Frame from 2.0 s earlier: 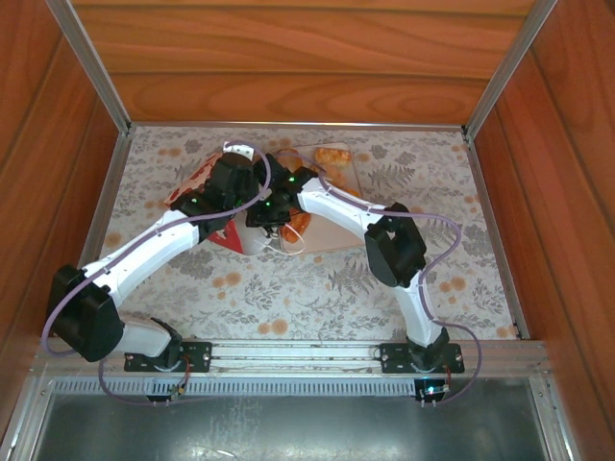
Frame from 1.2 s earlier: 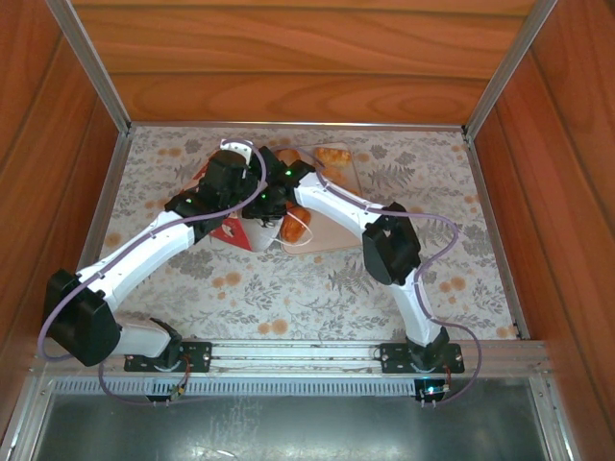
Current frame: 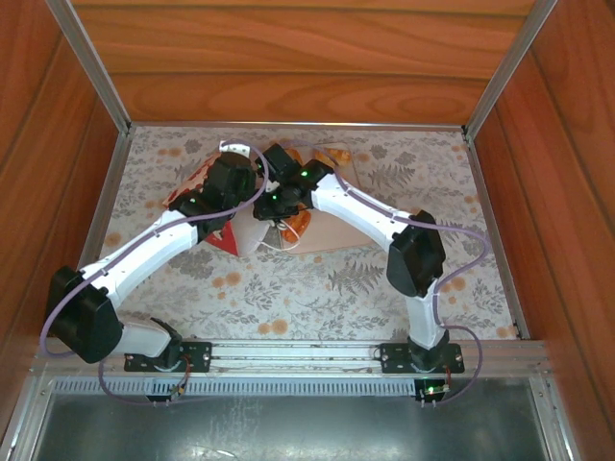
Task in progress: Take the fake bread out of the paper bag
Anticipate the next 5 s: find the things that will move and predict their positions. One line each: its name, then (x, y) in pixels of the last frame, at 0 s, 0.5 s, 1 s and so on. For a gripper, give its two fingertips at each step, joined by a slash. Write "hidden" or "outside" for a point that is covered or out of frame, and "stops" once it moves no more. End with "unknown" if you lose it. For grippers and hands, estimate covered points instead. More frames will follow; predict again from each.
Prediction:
small striped croissant: hidden (252, 194) (278, 190) (298, 188) (302, 190) (306, 192) stops
white-tipped tongs: (262, 204) (275, 210) (307, 214) (333, 219) (349, 229) (365, 239) (368, 242) (362, 241) (357, 240) stops
robot's left gripper: (237, 168)/(237, 168) (227, 163)/(228, 163) (221, 159)/(221, 159) stops
robot's right gripper: (254, 216)/(265, 215) (269, 221)/(279, 221) (298, 228)/(308, 227) (358, 237)/(369, 236) (378, 258)/(389, 257) (371, 256)/(381, 255) (372, 257)/(382, 255) (369, 257)/(379, 255) (363, 257)/(376, 254) (355, 264)/(371, 259) (349, 257)/(368, 252)

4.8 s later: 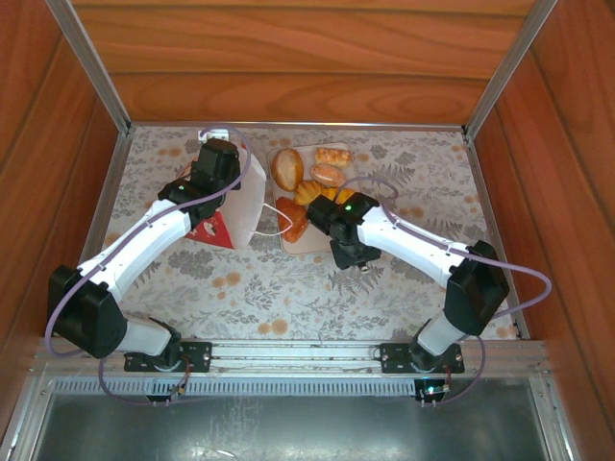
white-tipped tongs: (352, 241) (363, 240) (374, 239) (370, 241) (363, 243) (358, 245) (353, 246) (357, 244) (364, 241) (368, 239) (370, 238)
robot's right gripper: (351, 260)/(368, 255) (349, 253)/(368, 249) (373, 251)/(390, 252) (359, 251)/(376, 253) (355, 258)/(373, 259) (349, 258)/(367, 259) (346, 259)/(363, 259) (357, 256)/(371, 256) (366, 254)/(380, 253) (360, 256)/(378, 256) (362, 252)/(382, 252)

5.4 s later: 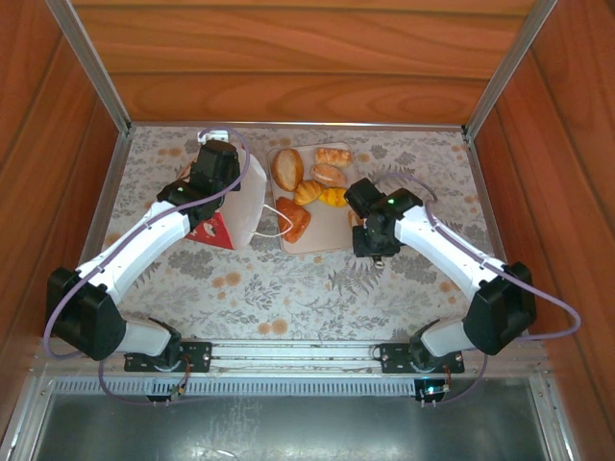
red and white paper bag: (217, 196) (217, 196) (217, 196) (219, 197) (224, 199) (233, 200) (242, 200) (243, 198) stops
white-tipped tongs: (370, 237) (364, 237) (365, 231) (362, 226) (350, 220) (317, 212) (285, 220) (276, 213) (264, 210) stops
robot's left gripper: (220, 162)/(220, 162) (220, 162)/(220, 162) (221, 162)/(221, 162) (222, 164)/(223, 164) (232, 167)/(232, 167) (247, 172)/(247, 172) (255, 168)/(255, 168) (257, 164)/(258, 164) stops
robot's right gripper: (363, 251)/(378, 251) (356, 250)/(371, 250) (356, 245)/(374, 245) (356, 237)/(370, 238) (339, 228)/(351, 230) (304, 228)/(314, 230) (279, 230)/(289, 232) (266, 223)/(278, 225) (256, 218)/(271, 222) (253, 221)/(267, 225) (251, 220)/(265, 224)

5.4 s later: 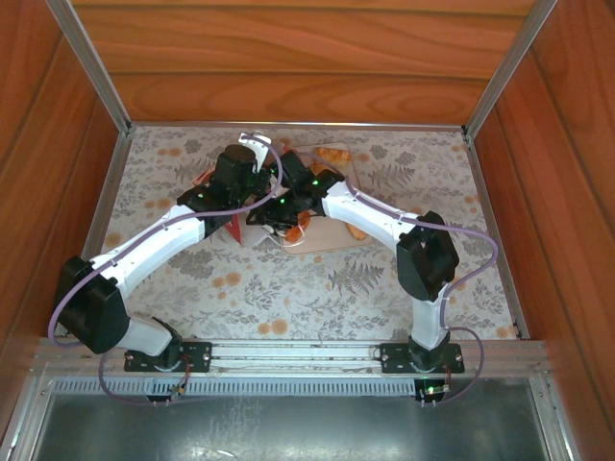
long baguette: hidden hidden hidden hidden hidden hidden (253, 200) (277, 189) (301, 178) (326, 172) (354, 175)
white-tipped tongs: (259, 213) (262, 214) (266, 215) (267, 214) (268, 215) (269, 216) (275, 216) (300, 213) (324, 210) (347, 210) (367, 213)
robot's left gripper: (259, 159)/(259, 159) (259, 161)/(259, 161) (261, 169)/(261, 169) (265, 175)/(265, 175) (267, 181)/(267, 181) (264, 178)/(264, 178) (256, 174)/(256, 174) (248, 166)/(248, 166) (236, 154)/(236, 154) (226, 148)/(226, 148) (227, 167)/(227, 168)
robot's right gripper: (247, 224)/(261, 227) (251, 225)/(266, 229) (256, 225)/(271, 230) (253, 223)/(269, 229) (249, 226)/(262, 230) (252, 227)/(262, 230) (266, 227)/(275, 230) (281, 227)/(290, 230) (307, 227)/(316, 229) (353, 221)/(363, 224) (364, 225)/(375, 229)

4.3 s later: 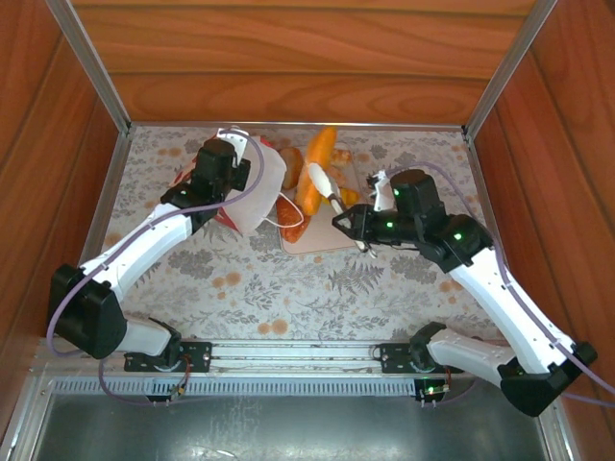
red and white paper bag: (232, 186) (236, 197) (236, 199) (228, 191) (221, 182) stops
long baguette: (315, 171) (343, 174) (358, 178) (356, 183) (353, 188) (341, 195) (328, 201) (322, 206) (322, 211) (327, 214) (332, 215)
white-tipped tongs: (339, 208) (359, 212) (369, 215) (366, 218) (362, 220) (352, 223) (342, 225) (335, 229) (336, 234) (344, 238) (353, 240)
robot's left gripper: (234, 153)/(234, 153) (224, 151)/(224, 151) (221, 174)/(221, 174) (202, 142)/(202, 142) (190, 149)/(190, 149) (193, 152)/(193, 152) (188, 157)/(193, 153) (179, 159)/(193, 146) stops
robot's right gripper: (333, 222)/(342, 225) (362, 225)/(373, 229) (366, 224)/(377, 228) (363, 228)/(374, 232) (359, 233)/(368, 237) (348, 236)/(355, 241) (336, 234)/(342, 240) (332, 241)/(338, 246) (331, 245)/(340, 252) (339, 248)/(351, 256) (346, 252)/(356, 258)

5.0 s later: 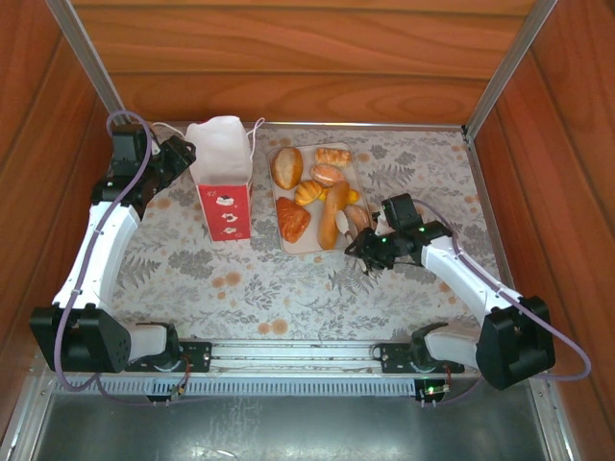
white-tipped tongs: (353, 240) (354, 237) (352, 231) (349, 232) (347, 237) (348, 238) (344, 244) (333, 252) (329, 250) (331, 247) (335, 247)
robot's left gripper: (176, 161)/(193, 146) (178, 161)/(194, 146) (178, 161)/(194, 146) (179, 160)/(195, 145) (181, 160)/(197, 145) (184, 161)/(199, 146) (185, 162)/(201, 149) (190, 165)/(205, 152) (191, 167)/(207, 155) (189, 166)/(205, 153) (170, 163)/(188, 150)
robot's right gripper: (346, 252)/(356, 258) (350, 257)/(357, 261) (346, 243)/(357, 249) (344, 243)/(357, 250) (342, 249)/(355, 256) (343, 250)/(352, 254) (335, 251)/(343, 255) (325, 263)/(332, 269) (323, 257)/(329, 263) (321, 254)/(334, 264) (336, 256)/(350, 264)

